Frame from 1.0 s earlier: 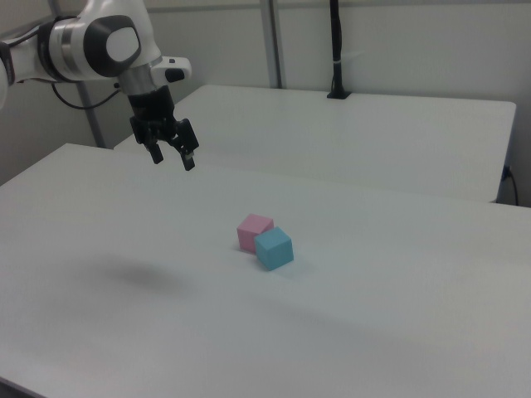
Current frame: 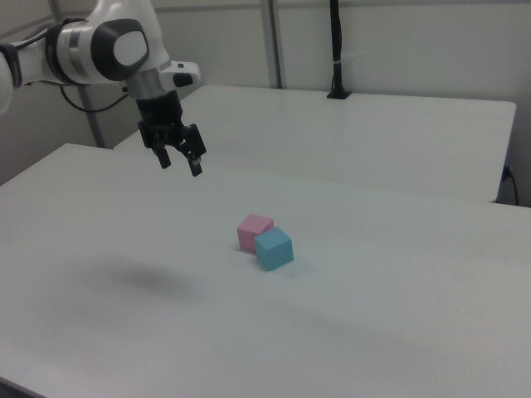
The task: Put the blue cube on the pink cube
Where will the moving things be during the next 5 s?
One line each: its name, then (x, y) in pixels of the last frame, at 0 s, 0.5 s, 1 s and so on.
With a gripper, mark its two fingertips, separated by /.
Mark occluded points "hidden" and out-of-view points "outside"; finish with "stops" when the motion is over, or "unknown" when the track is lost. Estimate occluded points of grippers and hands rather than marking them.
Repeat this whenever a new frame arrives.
blue cube: (274, 249) (274, 249) (274, 249) (275, 250) (275, 250) (275, 251) (275, 251) (275, 251) (278, 250) (286, 250) (272, 231)
gripper: (199, 174)/(171, 168) (270, 215)/(245, 199) (304, 248)/(281, 229) (300, 249)/(280, 229) (303, 247)/(285, 226) (304, 243)/(286, 222) (292, 243)/(273, 223) (299, 244)/(280, 223) (297, 247)/(278, 226) (291, 255)/(275, 242) (307, 224)/(289, 216)

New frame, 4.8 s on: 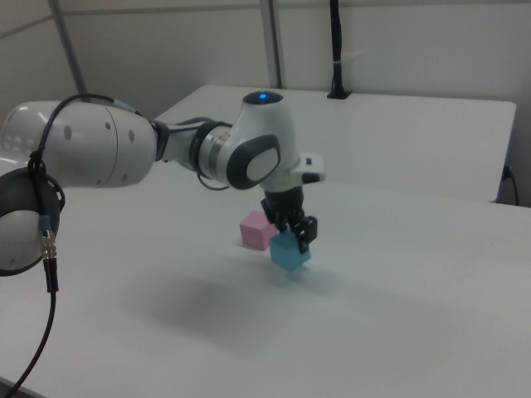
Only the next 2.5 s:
blue cube: (290, 250) (252, 210) (250, 205) (254, 207) (258, 208) (258, 208)
gripper: (304, 252)/(288, 242) (271, 204)/(252, 199) (263, 202)/(244, 198) (270, 206)/(250, 201) (275, 190)/(243, 183) (197, 154)/(163, 147)

